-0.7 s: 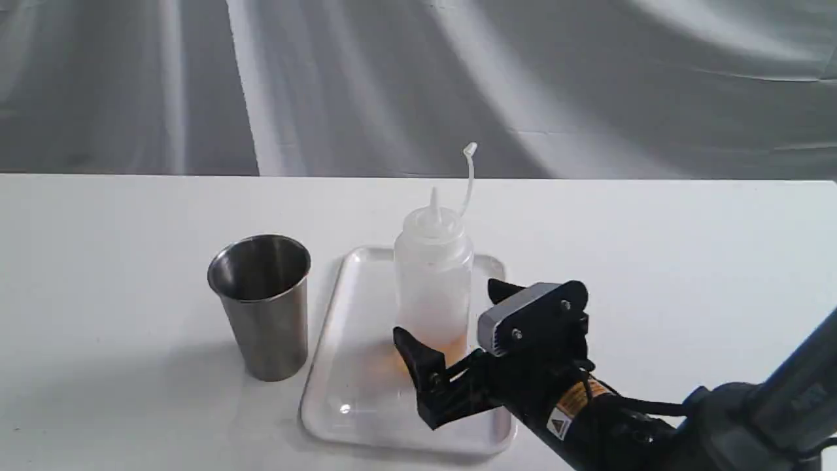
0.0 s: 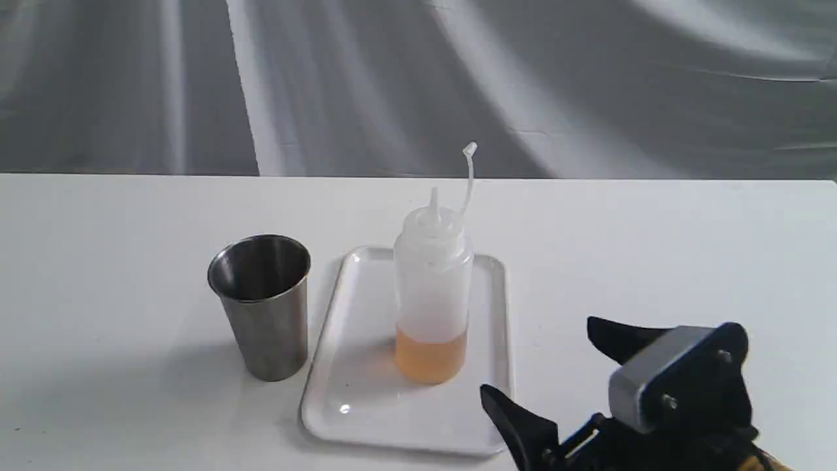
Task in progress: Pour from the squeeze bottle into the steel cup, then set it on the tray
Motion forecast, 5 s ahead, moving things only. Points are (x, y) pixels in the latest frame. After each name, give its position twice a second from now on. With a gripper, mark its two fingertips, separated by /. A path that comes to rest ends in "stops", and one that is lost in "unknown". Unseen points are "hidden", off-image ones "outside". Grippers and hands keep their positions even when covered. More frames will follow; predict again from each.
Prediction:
robot's right gripper: (486, 390)/(586, 326) (554, 467)/(621, 398) (619, 432)/(620, 432) (665, 403)/(665, 403) (715, 381)/(715, 381) outside outside outside outside outside outside

